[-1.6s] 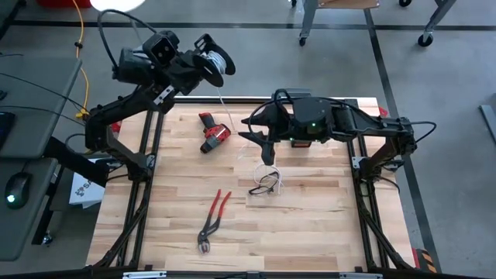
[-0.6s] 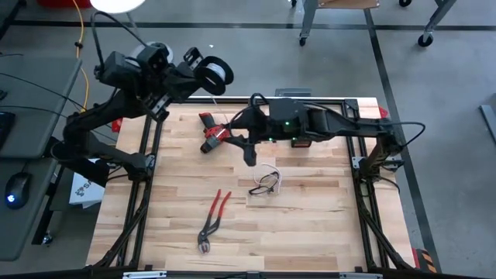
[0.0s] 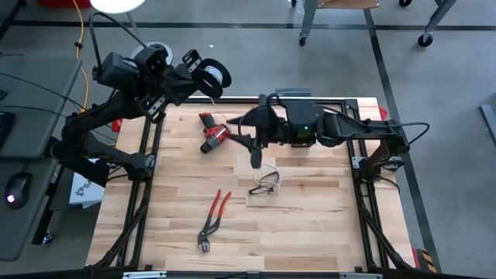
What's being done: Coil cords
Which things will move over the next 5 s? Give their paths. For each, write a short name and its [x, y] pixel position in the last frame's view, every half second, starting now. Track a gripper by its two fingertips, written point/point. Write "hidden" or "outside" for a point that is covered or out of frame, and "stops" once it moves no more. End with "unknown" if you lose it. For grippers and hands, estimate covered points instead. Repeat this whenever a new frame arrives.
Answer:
black spool of white cord: [212, 78] [213, 78] [214, 78] [215, 78] [215, 79] [221, 89] [226, 114] [229, 147] [242, 153] [251, 136] [246, 110]
white cord: [253, 161] [253, 161] [253, 161] [253, 161] [252, 161] [256, 163] [260, 166] [264, 168] [264, 171] [262, 171] [260, 166]
robot's left gripper: [202, 83]/[202, 83] [204, 85]/[204, 85] [204, 84]/[204, 84] [205, 84]/[205, 84] [204, 84]/[204, 84] [216, 98]/[216, 98] [213, 113]/[213, 113] [216, 148]/[216, 148] [236, 149]/[236, 149] [241, 129]/[241, 129] [232, 102]/[232, 102]
robot's right gripper: [224, 134]/[226, 122] [222, 129]/[224, 117] [224, 123]/[227, 112] [222, 128]/[224, 121] [224, 135]/[224, 134] [245, 159]/[245, 159] [255, 167]/[255, 167] [255, 147]/[255, 147] [242, 138]/[242, 138] [236, 139]/[236, 139] [237, 139]/[237, 139]

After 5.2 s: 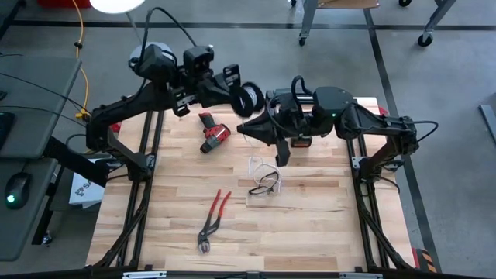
black spool of white cord: [247, 99] [236, 84] [231, 78] [229, 76] [229, 75] [229, 73] [229, 70] [229, 66] [228, 92] [226, 127] [238, 137]
white cord: [260, 164] [258, 158] [254, 156] [254, 155] [253, 153] [252, 152] [252, 152] [251, 150] [254, 153] [257, 157] [260, 162]
robot's left gripper: [234, 95]/[234, 95] [223, 86]/[223, 86] [219, 81]/[219, 81] [217, 80]/[217, 80] [217, 78]/[217, 78] [217, 77]/[217, 77] [218, 75]/[218, 75] [218, 72]/[218, 72] [210, 73]/[210, 73] [208, 122]/[208, 122] [233, 141]/[233, 141]
robot's right gripper: [236, 135]/[236, 134] [235, 133]/[236, 123] [232, 132]/[234, 123] [233, 117]/[235, 111] [237, 124]/[240, 117] [229, 122]/[234, 111] [226, 127]/[229, 116] [227, 122]/[227, 121] [240, 136]/[240, 136] [250, 124]/[250, 124] [238, 123]/[238, 123]

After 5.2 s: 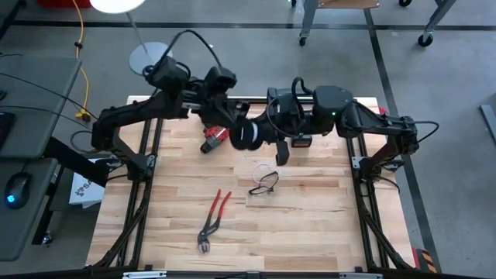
black spool of white cord: [246, 134] [233, 74] [227, 60] [222, 60] [221, 59] [217, 49] [207, 32] [203, 31] [201, 44] [207, 81] [218, 127]
white cord: [261, 164] [248, 143] [232, 139] [233, 136] [232, 135] [231, 131] [230, 125] [231, 129] [236, 133] [242, 138] [247, 143]
robot's left gripper: [237, 128]/[237, 128] [222, 76]/[222, 76] [216, 63]/[216, 63] [209, 62]/[209, 62] [210, 62]/[210, 62] [210, 60]/[210, 60] [182, 24]/[182, 24] [184, 27]/[184, 27] [193, 46]/[193, 46] [194, 84]/[194, 84] [202, 130]/[202, 130]
robot's right gripper: [238, 127]/[238, 127] [236, 127]/[236, 121] [225, 127]/[227, 117] [236, 116]/[241, 105] [221, 107]/[226, 97] [222, 100]/[222, 99] [221, 128]/[221, 128] [228, 145]/[228, 145] [242, 151]/[242, 151] [259, 145]/[259, 145] [261, 128]/[261, 128]

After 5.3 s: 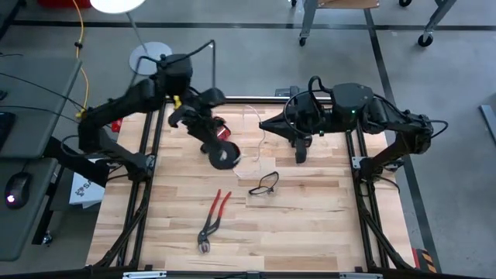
black spool of white cord: [225, 155] [226, 148] [227, 142] [228, 135] [227, 123] [226, 110] [230, 101] [243, 96] [229, 78] [221, 74] [221, 73]
white cord: [250, 146] [249, 154] [247, 163] [246, 172] [243, 170] [240, 167] [238, 165] [239, 162] [234, 157] [230, 157] [230, 158]
robot's left gripper: [217, 149]/[217, 149] [230, 153]/[230, 153] [224, 137]/[224, 137] [214, 128]/[214, 128] [207, 122]/[207, 122] [194, 95]/[194, 95] [218, 101]/[218, 101] [230, 100]/[230, 100] [214, 84]/[214, 84] [206, 80]/[206, 80] [213, 75]/[213, 75]
robot's right gripper: [259, 126]/[259, 126] [259, 130]/[259, 130] [246, 154]/[246, 154] [240, 149]/[240, 149] [245, 157]/[244, 154] [241, 141]/[245, 128] [236, 132]/[239, 117] [235, 126]/[239, 112] [234, 122]/[239, 108] [234, 126]/[237, 115] [248, 142]/[249, 137]

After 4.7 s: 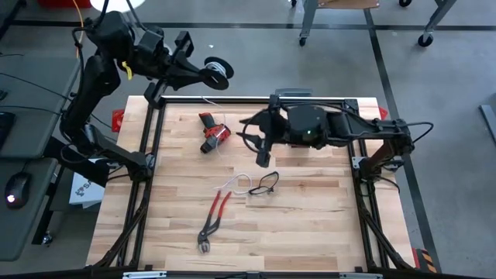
black spool of white cord: [218, 73] [224, 74] [230, 75] [230, 82] [227, 93] [224, 100] [224, 88] [221, 77] [222, 82] [225, 81] [227, 78]
white cord: [228, 157] [231, 159] [234, 162] [235, 165] [236, 167] [237, 168] [235, 165] [230, 158] stops
robot's left gripper: [206, 78]/[206, 78] [218, 74]/[218, 74] [222, 78]/[222, 78] [231, 99]/[231, 99] [222, 107]/[222, 107] [219, 105]/[219, 105] [219, 91]/[219, 91] [216, 82]/[216, 82] [214, 89]/[214, 89] [219, 86]/[219, 86] [219, 81]/[219, 81]
robot's right gripper: [237, 133]/[240, 123] [262, 145]/[262, 144] [293, 152]/[293, 152] [279, 164]/[279, 164] [276, 135]/[276, 135] [276, 139]/[276, 139] [275, 133]/[275, 133] [278, 129]/[278, 129] [273, 126]/[273, 126] [267, 126]/[267, 126] [268, 127]/[268, 127]

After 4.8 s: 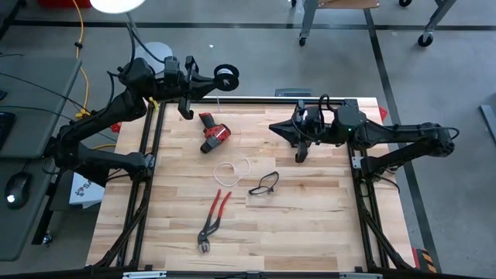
black spool of white cord: [226, 78] [228, 78] [231, 94] [225, 106] [214, 106] [213, 104] [212, 102] [202, 96] [195, 110] [200, 140] [204, 147]
robot's left gripper: [219, 83]/[219, 83] [221, 84]/[221, 84] [223, 98]/[223, 98] [213, 110]/[213, 110] [202, 111]/[202, 111] [204, 108]/[204, 108] [202, 105]/[202, 105] [195, 95]/[195, 95] [185, 108]/[185, 108] [192, 136]/[192, 136] [196, 145]/[196, 145]
robot's right gripper: [268, 126]/[268, 126] [268, 129]/[268, 129] [252, 143]/[252, 141] [222, 142]/[226, 128] [218, 139]/[221, 125] [219, 136]/[221, 130] [220, 133]/[220, 133] [223, 151]/[223, 151] [241, 149]/[241, 149] [243, 133]/[243, 133] [246, 117]/[246, 117]

